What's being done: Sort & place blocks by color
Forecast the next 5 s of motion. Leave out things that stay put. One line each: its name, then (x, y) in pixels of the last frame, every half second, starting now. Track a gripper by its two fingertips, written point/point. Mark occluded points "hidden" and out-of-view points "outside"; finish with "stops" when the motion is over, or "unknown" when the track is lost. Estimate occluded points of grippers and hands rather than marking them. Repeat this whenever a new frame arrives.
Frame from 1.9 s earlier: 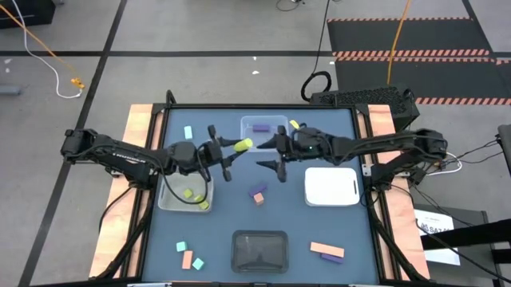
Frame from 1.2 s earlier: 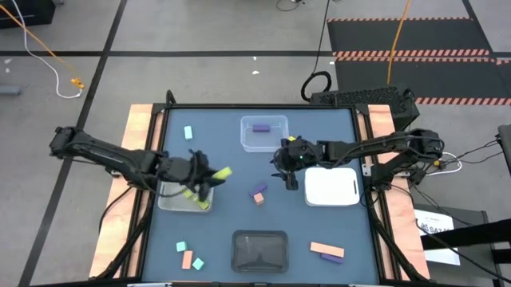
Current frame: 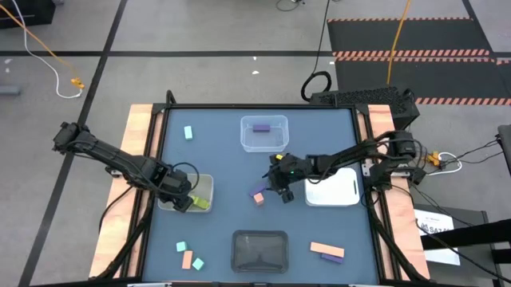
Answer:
purple block: (258, 189) (258, 189) (258, 189) (255, 167) (257, 154) (259, 140) (260, 135) (260, 135) (261, 133) (254, 124) (253, 134)
robot's left gripper: (172, 201)/(183, 208) (172, 202)/(182, 208) (172, 201)/(182, 208) (175, 201)/(185, 208) (207, 180)/(214, 188) (233, 137)/(241, 144) (248, 129)/(255, 136) (257, 133)/(258, 135) (257, 131)/(258, 133) (251, 123)/(252, 125) (256, 128)/(258, 130)
robot's right gripper: (264, 189)/(262, 179) (262, 193)/(258, 183) (260, 191)/(258, 187) (257, 168)/(257, 164) (259, 149)/(260, 145) (262, 140)/(262, 136) (265, 136)/(265, 132) (264, 137)/(264, 133) (268, 136)/(270, 127) (286, 148)/(290, 140) (273, 161)/(277, 154)

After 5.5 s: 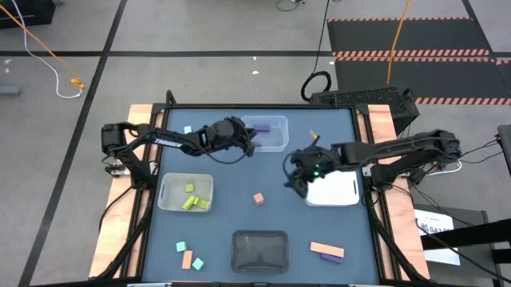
purple bar block: (332, 257) (332, 257) (332, 257) (332, 257) (332, 257) hidden hidden hidden hidden hidden (303, 188)
robot's left gripper: (254, 130)/(257, 133) (256, 125)/(259, 128) (259, 124)/(261, 127) (262, 127)/(264, 131) (261, 127)/(264, 131) (261, 129)/(263, 132) (259, 134)/(261, 137) (259, 136)/(262, 140) (259, 137)/(261, 140) (258, 138)/(260, 142) (259, 142)/(261, 145)
robot's right gripper: (284, 186)/(286, 181) (312, 211)/(316, 205) (301, 193)/(303, 185) (306, 218)/(309, 209) (319, 254)/(322, 242) (331, 267)/(332, 255) (331, 269)/(329, 258) (325, 262)/(325, 257) (321, 266)/(321, 260) (324, 266)/(324, 264) (303, 230)/(303, 227)

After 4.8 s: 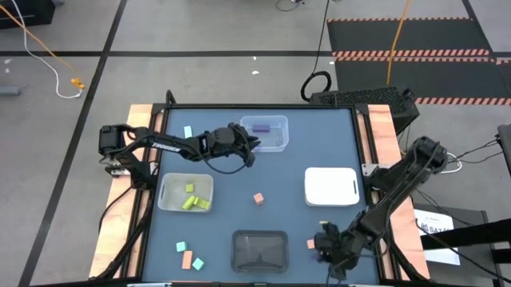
purple bar block: hidden (300, 183) (287, 158) (280, 154) (275, 161) (270, 161) (267, 160) (264, 142) (262, 131) (262, 135) (264, 140)
robot's left gripper: (258, 139)/(260, 142) (264, 149)/(266, 153) (270, 148)/(272, 156) (270, 151)/(273, 169) (271, 154)/(273, 168) (271, 153)/(273, 163) (272, 158)/(273, 162) (270, 139)/(271, 142) (265, 125)/(267, 128) (262, 123)/(266, 128) (261, 121)/(266, 130)
robot's right gripper: (319, 263)/(319, 261) (295, 173)/(296, 170) (280, 149)/(281, 147) (273, 158)/(273, 155) (271, 164)/(271, 161) (268, 164)/(268, 160) (263, 164)/(263, 161) (280, 158)/(282, 148) (290, 153)/(293, 144) (289, 155)/(292, 146) (271, 176)/(271, 166)

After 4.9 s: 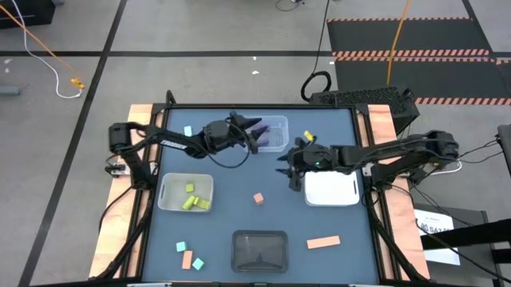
short orange block: (259, 199) (259, 199) (258, 199) (258, 199) (259, 199) (259, 198) (262, 183) (269, 159) (299, 175) hidden hidden
robot's left gripper: (262, 119)/(267, 127) (248, 143)/(252, 153) (248, 154)/(251, 164) (248, 157)/(251, 167) stops
robot's right gripper: (275, 170)/(277, 161) (259, 194)/(257, 185) (255, 206)/(253, 196) (253, 207)/(251, 196) (254, 207)/(251, 196) (255, 204)/(254, 197) (258, 192)/(257, 186) (266, 163)/(266, 157) (295, 178)/(296, 172) (321, 184)/(324, 179) (317, 198)/(321, 191)

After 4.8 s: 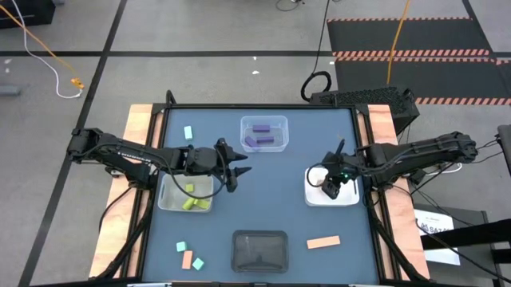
long orange block: (323, 242) (323, 242) (323, 242) (323, 243) (323, 243) (306, 227) (288, 184) (283, 151) (288, 165) (300, 191) (323, 188)
robot's left gripper: (248, 157)/(251, 168) (246, 159)/(249, 169) (245, 159)/(248, 169) (243, 161)/(247, 170) (243, 161)/(247, 170) (243, 160)/(247, 170) (249, 156)/(253, 166) (249, 161)/(253, 170) (249, 166)/(252, 175) (248, 167)/(251, 176) (239, 178)/(243, 186)
robot's right gripper: (321, 187)/(325, 179) (316, 221)/(316, 213) (317, 242)/(315, 230) (323, 252)/(319, 240) (321, 248)/(318, 242) (305, 247)/(302, 240) (282, 185)/(284, 178) (279, 148)/(282, 142) (290, 161)/(294, 155) (294, 204)/(295, 197) (326, 190)/(328, 185)

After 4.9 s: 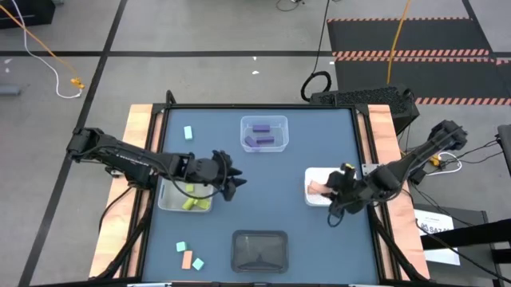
long orange block: (321, 188) (330, 186) (335, 184) stops
robot's left gripper: (242, 173)/(247, 181) (220, 210)/(225, 217) (200, 209)/(208, 214) (226, 182)/(232, 187) (191, 132)/(201, 135) (185, 131)/(195, 132) (183, 135)/(193, 134) (183, 134)/(193, 134) (183, 136)/(190, 135) (189, 133)/(195, 133) (220, 120)/(224, 121)
robot's right gripper: (321, 194)/(323, 189) (329, 185)/(333, 178) (327, 183)/(333, 173) (326, 181)/(331, 170) (324, 179)/(329, 168) (324, 179)/(329, 168) (324, 179)/(329, 168) (323, 179)/(328, 168) (322, 179)/(327, 169) (322, 180)/(327, 169) (318, 178)/(323, 167)

